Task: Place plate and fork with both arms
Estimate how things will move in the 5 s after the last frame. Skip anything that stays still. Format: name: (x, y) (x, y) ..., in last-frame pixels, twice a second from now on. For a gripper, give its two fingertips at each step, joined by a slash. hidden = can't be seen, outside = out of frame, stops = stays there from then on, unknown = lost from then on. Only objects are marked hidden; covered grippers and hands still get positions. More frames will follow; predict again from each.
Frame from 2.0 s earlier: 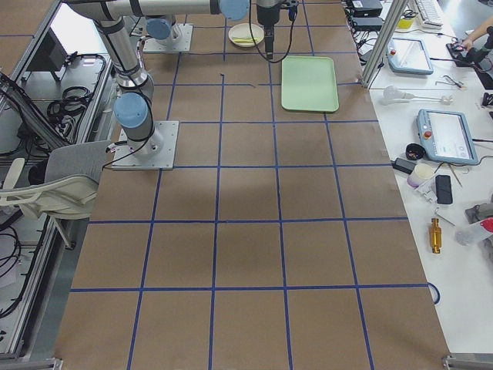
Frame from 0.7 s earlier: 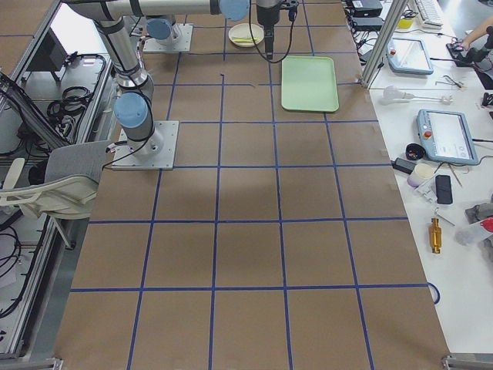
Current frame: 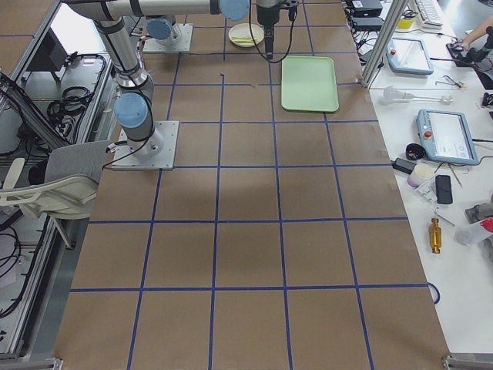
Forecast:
round white plate: (246, 35) (246, 35) (246, 35) (246, 35) (246, 35) (246, 35) (246, 35) (248, 34) (254, 31) (260, 29) (266, 26)
yellow plastic fork: (246, 41) (246, 41) (246, 41) (246, 41) (246, 41) (246, 41) (246, 41) (248, 40) (254, 37) (260, 34) (266, 31)
pale green spoon: (244, 37) (244, 37) (244, 37) (244, 37) (244, 37) (244, 37) (244, 37) (247, 36) (253, 34) (259, 31) (264, 28)
robot's left gripper: outside outside outside outside/(250, 5) (245, 12)/(246, 18) (244, 21)/(245, 25) (243, 26)/(244, 29) (243, 30)/(244, 31) (245, 29)/(245, 30) (254, 21)/(255, 21) (264, 14)/(265, 15)

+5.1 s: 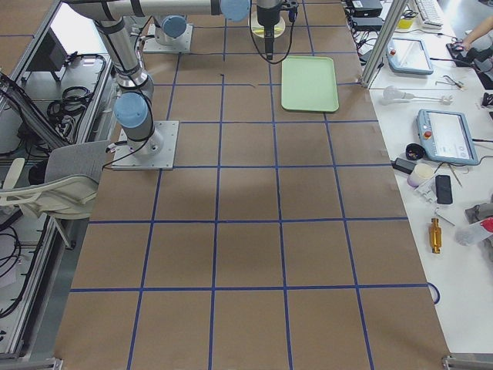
round white plate: (267, 25) (286, 39) (305, 53) (309, 64) (307, 74) (306, 77) stops
yellow plastic fork: (267, 30) (286, 45) (304, 60) (307, 71) (305, 80) (304, 84) stops
pale green spoon: (266, 27) (284, 42) (302, 57) (306, 68) (303, 77) (302, 80) stops
robot's left gripper: (271, 13)/(271, 13) (294, 23)/(294, 24) (306, 43)/(306, 43) (308, 58)/(308, 58) (306, 65)/(306, 65) (304, 69)/(304, 69) (305, 67)/(304, 68) (304, 46)/(304, 51) (295, 17)/(297, 23) outside/(283, 3) outside

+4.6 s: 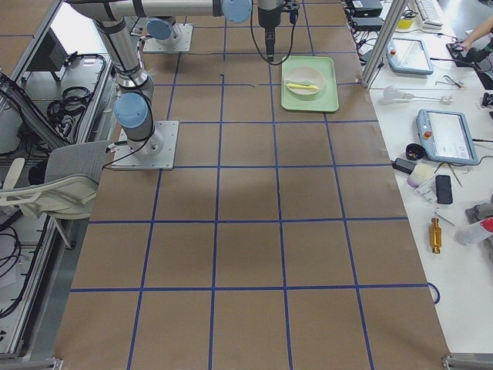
robot's left gripper: outside/(281, 0) outside outside outside outside outside outside outside stops
robot's right gripper: (271, 47)/(271, 61) (270, 47)/(270, 61) (270, 47)/(270, 61) (280, 47)/(281, 61) (305, 56)/(307, 70) (308, 69)/(310, 82) (305, 77)/(305, 87) (302, 81)/(301, 89) (301, 83)/(299, 90) stops

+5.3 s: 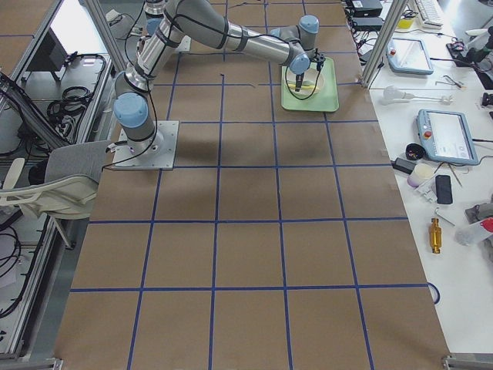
yellow plastic fork: (302, 86) (302, 86) (302, 85) (302, 84) (303, 87) (306, 92) (306, 97) (303, 103) stops
robot's right gripper: (298, 85)/(297, 91) (298, 85)/(297, 90) (297, 86)/(297, 89) (297, 86)/(297, 89) (300, 81)/(300, 84) (307, 91)/(306, 94) (299, 98)/(299, 101) (297, 98)/(296, 104) (295, 75)/(294, 89) (280, 50)/(281, 65) (274, 44)/(275, 58)

